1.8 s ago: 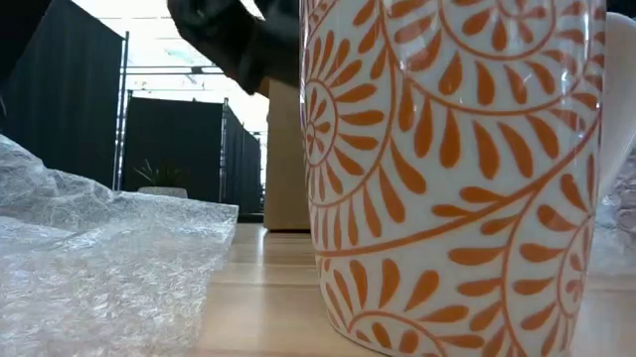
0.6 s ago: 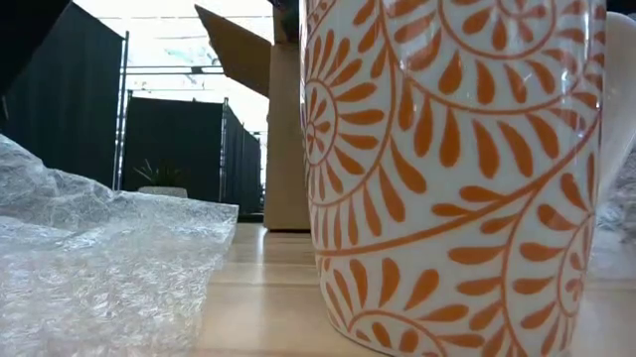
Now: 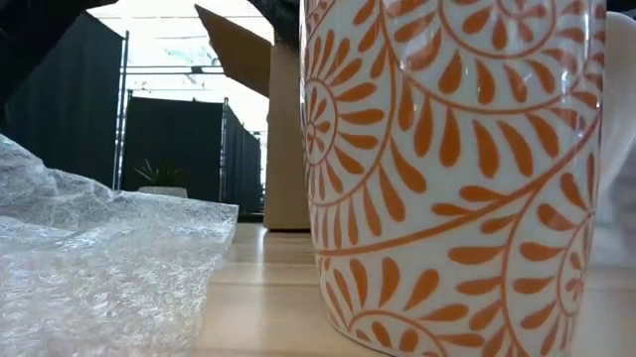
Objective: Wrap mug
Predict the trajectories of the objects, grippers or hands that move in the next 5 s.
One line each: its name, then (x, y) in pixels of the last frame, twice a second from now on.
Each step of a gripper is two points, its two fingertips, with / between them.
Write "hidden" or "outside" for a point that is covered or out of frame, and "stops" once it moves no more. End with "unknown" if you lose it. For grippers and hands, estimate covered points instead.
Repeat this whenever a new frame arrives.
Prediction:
left gripper: (407, 129)/(393, 139) (417, 154)/(402, 164) (417, 164)/(402, 174) stops

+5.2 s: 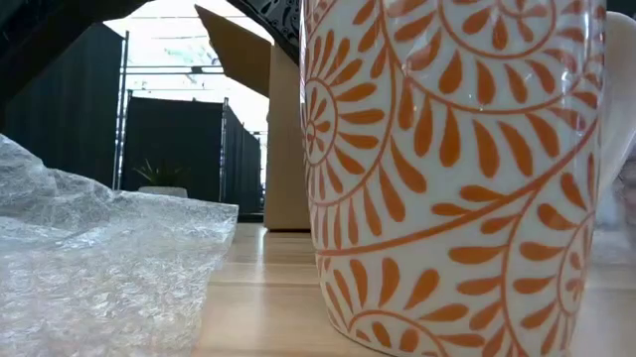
left gripper: (417, 164)/(402, 174) (420, 136)/(406, 146) (422, 121)/(407, 131) (422, 131)/(407, 141) (420, 148)/(405, 158) (418, 165)/(403, 175) (417, 169)/(402, 178) stops

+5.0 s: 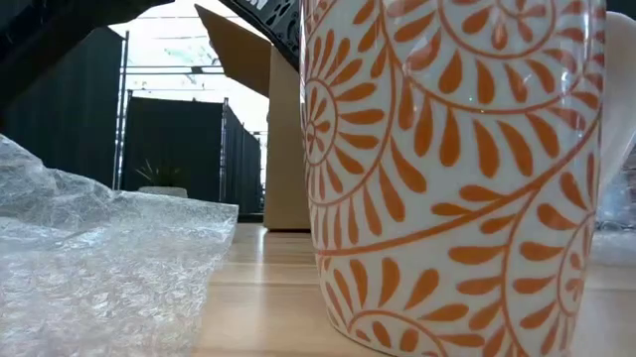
clear bubble wrap sheet: (608, 208) (608, 208) (608, 207) (608, 206) (608, 207) (606, 209) (602, 212) (599, 221) (596, 230) stops
left gripper: (417, 171)/(402, 180) (417, 171)/(402, 180) (417, 171)/(402, 180) (417, 171)/(402, 180) (417, 171)/(402, 180) (417, 172)/(402, 181) (417, 177)/(402, 186) (417, 178)/(402, 188) (425, 167)/(410, 177) (453, 130)/(441, 140) (480, 96)/(470, 106)

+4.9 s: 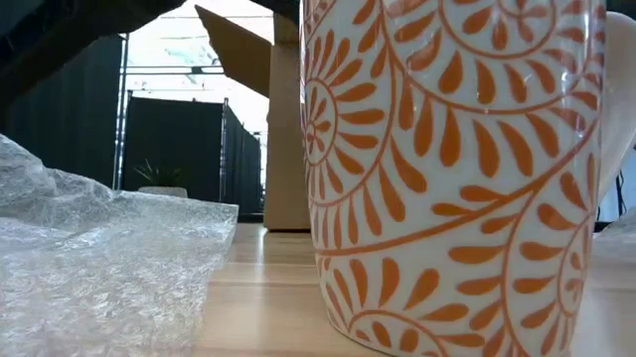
left gripper: (477, 99)/(467, 109) (487, 89)/(477, 99) (487, 89)/(477, 99) (487, 89)/(477, 99) (487, 92)/(477, 102) (487, 96)/(477, 106) (487, 100)/(477, 110) (487, 104)/(477, 114) (487, 111)/(477, 121) stops

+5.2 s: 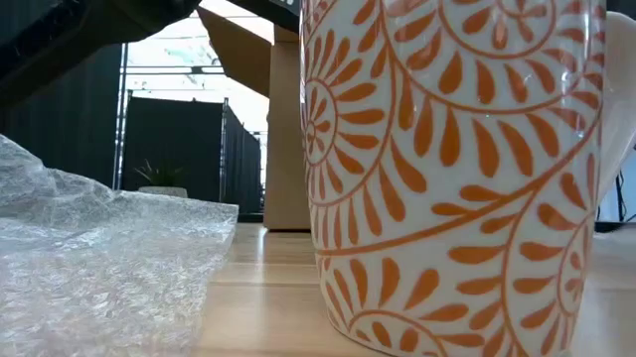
clear bubble wrap sheet: (594, 240) (595, 231) (596, 217) (596, 214) (596, 213) (596, 224) (594, 245) (594, 248) (594, 246) (594, 235) (594, 224)
left gripper: (487, 114)/(477, 124) (487, 114)/(477, 124) (487, 114)/(477, 124) outside outside outside (447, 117)/(437, 127) (447, 110)/(437, 120) (447, 114)/(437, 124) outside outside

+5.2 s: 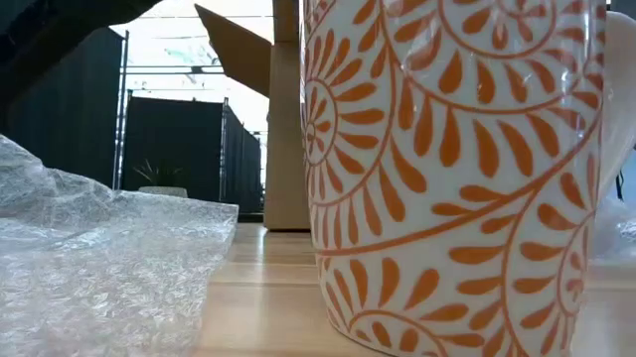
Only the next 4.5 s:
clear bubble wrap sheet: (594, 220) (591, 172) (591, 167) (591, 167) (591, 167) (591, 167) (589, 170) hidden hidden hidden

